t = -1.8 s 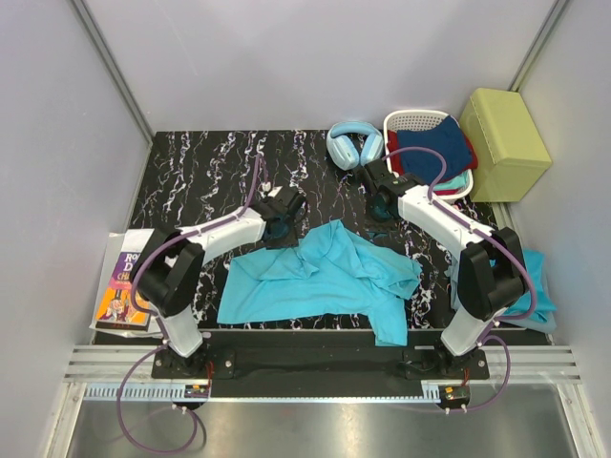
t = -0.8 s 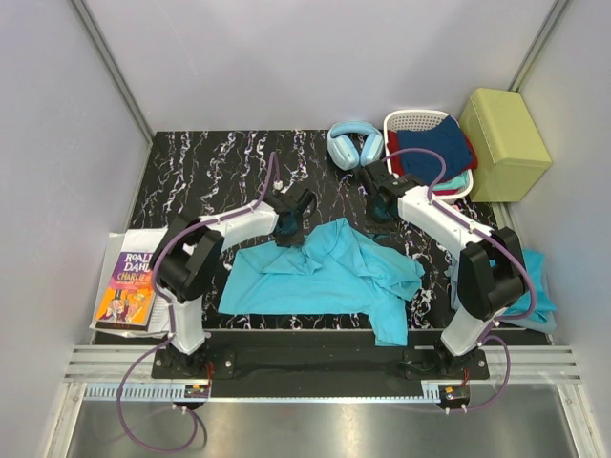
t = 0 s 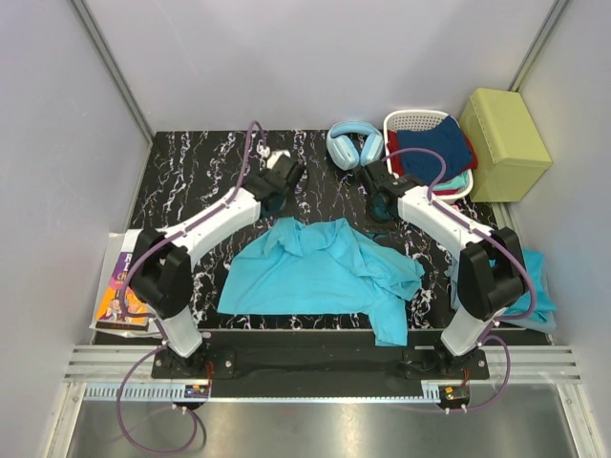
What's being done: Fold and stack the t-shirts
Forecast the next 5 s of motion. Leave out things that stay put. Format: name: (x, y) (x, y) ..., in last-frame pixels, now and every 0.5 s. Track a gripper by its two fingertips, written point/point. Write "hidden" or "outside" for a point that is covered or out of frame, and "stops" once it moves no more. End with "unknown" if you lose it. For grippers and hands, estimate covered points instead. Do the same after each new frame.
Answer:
turquoise t-shirt: (322, 276) (313, 269) (307, 256) (295, 252) stops
robot's left gripper: (286, 212)/(286, 212) (250, 187)/(250, 187) (243, 158)/(243, 158) (219, 166)/(219, 166) (212, 163)/(216, 162) (215, 167)/(246, 156) (243, 250)/(275, 246) (245, 262)/(277, 257) (245, 262)/(277, 257) (247, 266)/(278, 262) (249, 267)/(280, 263)
robot's right gripper: (373, 236)/(374, 236) (373, 236)/(373, 236) (373, 236)/(374, 236) (368, 223)/(369, 223) (369, 226)/(370, 226) (370, 232)/(373, 232) (363, 241)/(365, 241) (351, 253)/(353, 253) (344, 254)/(357, 254) (353, 262)/(357, 261) (356, 251)/(356, 251)

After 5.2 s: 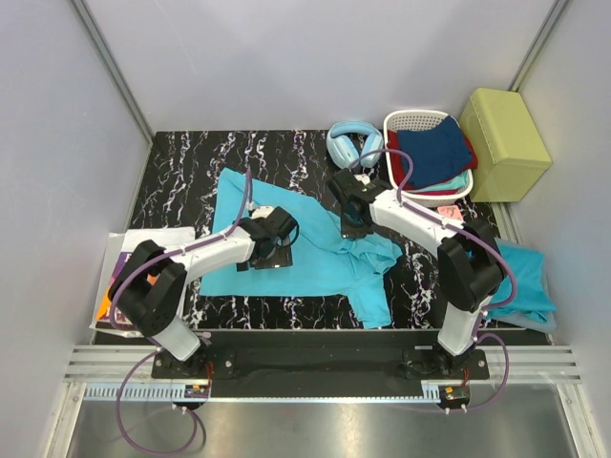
robot's left gripper: (249, 267)/(281, 264) (249, 271)/(281, 268) (250, 272)/(282, 269) (251, 273)/(282, 271) (254, 271)/(286, 269) (257, 270)/(289, 268) (258, 269)/(289, 268) (258, 268)/(289, 268) (258, 269)/(289, 269) (262, 267)/(293, 267) (265, 267)/(296, 266)
robot's right gripper: (353, 238)/(353, 238) (374, 210)/(374, 210) (377, 181)/(379, 181) (362, 232)/(370, 232) (360, 269)/(362, 269) (345, 245)/(353, 245) (373, 216)/(379, 217) (368, 236)/(377, 238) (368, 239)/(368, 239) (355, 252)/(355, 252) (356, 285)/(356, 285)

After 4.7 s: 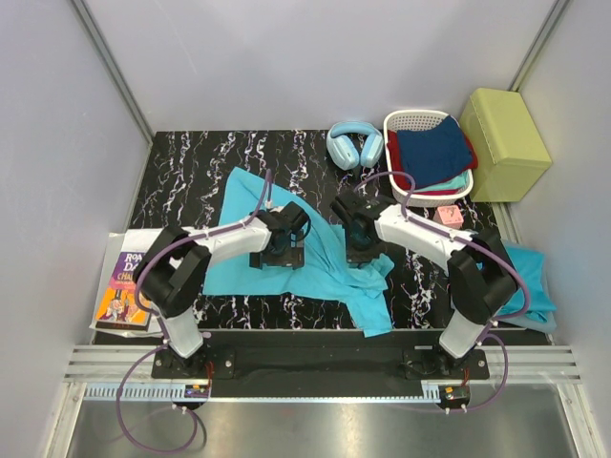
turquoise t-shirt: (293, 253) (295, 258) (295, 258) (295, 258) (297, 257) (298, 256) (300, 255) (305, 252) (307, 250) (307, 246) (308, 243)
robot's left gripper: (263, 267)/(294, 267) (265, 267)/(296, 266) (263, 269)/(294, 268) (262, 270)/(294, 269) (262, 270)/(294, 269) (262, 269)/(294, 269) (262, 270)/(293, 269) (258, 273)/(290, 273) (255, 275)/(286, 273) (262, 249)/(293, 246) (264, 246)/(294, 243)
robot's right gripper: (357, 267)/(357, 267) (355, 285)/(359, 285) (358, 250)/(374, 251) (357, 249)/(370, 249) (347, 244)/(360, 244) (350, 245)/(350, 245) (362, 221)/(362, 221) (362, 174)/(362, 174) (373, 174)/(373, 174) (379, 162)/(379, 162) (385, 152)/(385, 152)

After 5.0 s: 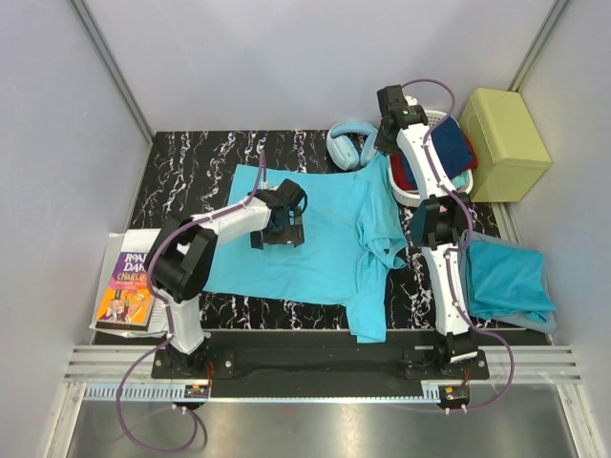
turquoise t-shirt: (308, 243) (308, 244) (308, 244) (308, 244) (308, 244) (308, 244) (308, 244) (307, 246) (294, 244) (287, 243) (286, 242)
robot's left gripper: (263, 247)/(294, 244) (263, 246)/(293, 243) (261, 238)/(292, 235) (249, 185)/(277, 177) (246, 193)/(273, 187) (227, 181)/(254, 173) (227, 189)/(247, 182) (233, 189)/(236, 188) (210, 194)/(210, 193) (190, 195)/(203, 188) (218, 191)/(248, 179)
robot's right gripper: (384, 153)/(384, 153) (374, 151)/(389, 156) (357, 149)/(387, 155) (359, 207)/(391, 208) (373, 228)/(406, 231) (375, 231)/(408, 234) (376, 232)/(408, 235) (377, 234)/(409, 237) (377, 234)/(410, 237) (377, 235)/(410, 237) (362, 233)/(387, 235)

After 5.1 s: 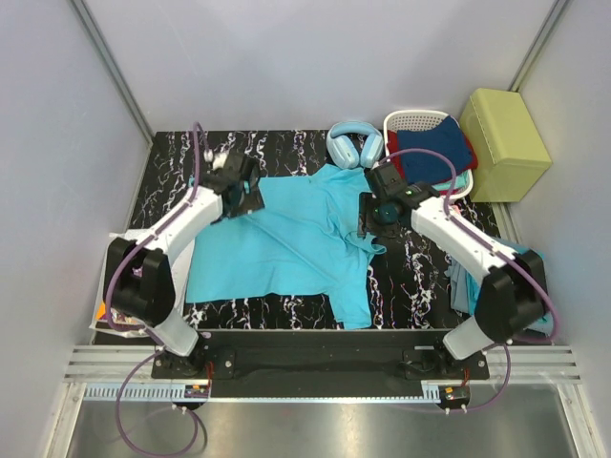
turquoise t-shirt: (286, 242) (286, 242) (287, 241) (294, 238) (303, 234) stops
robot's left gripper: (222, 218)/(253, 208) (220, 251)/(253, 242) (218, 268)/(250, 260) (220, 282)/(253, 275) (222, 288)/(254, 281) (226, 276)/(258, 268) (229, 282)/(261, 276) (233, 285)/(265, 280) (234, 286)/(266, 281) (224, 284)/(257, 277) (218, 297)/(240, 290)
robot's right gripper: (359, 235)/(377, 236) (345, 225)/(352, 226) (341, 229)/(343, 229) (353, 223)/(353, 223) (377, 215)/(377, 215) (345, 201)/(370, 204) (369, 266)/(395, 269) (378, 296)/(396, 297) (372, 293)/(388, 295) (365, 283)/(382, 285) (366, 282)/(383, 283)

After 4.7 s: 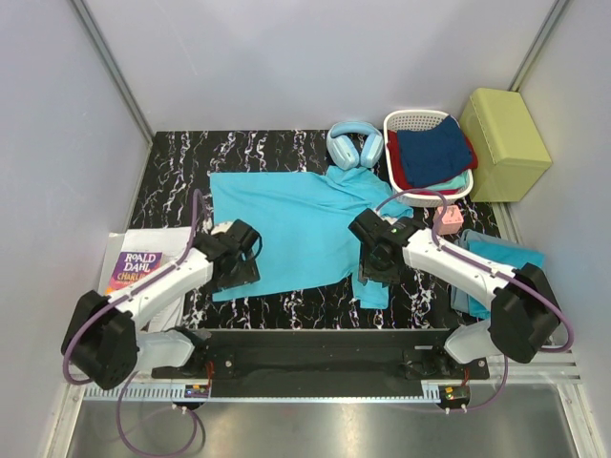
robot's left gripper: (222, 289)/(250, 281) (208, 297)/(230, 286) (216, 295)/(229, 289) (225, 290)/(225, 290) (198, 283)/(198, 283) (187, 273)/(210, 258) (222, 276)/(248, 267) (227, 276)/(253, 268) stops
robot's right gripper: (365, 283)/(382, 284) (366, 281)/(383, 283) (366, 281)/(384, 282) (367, 281)/(384, 281) (367, 281)/(384, 281) (367, 281)/(386, 282) (367, 301)/(384, 302) (360, 314)/(374, 315) (363, 314)/(366, 314) (358, 306)/(366, 306) (366, 323)/(385, 325)

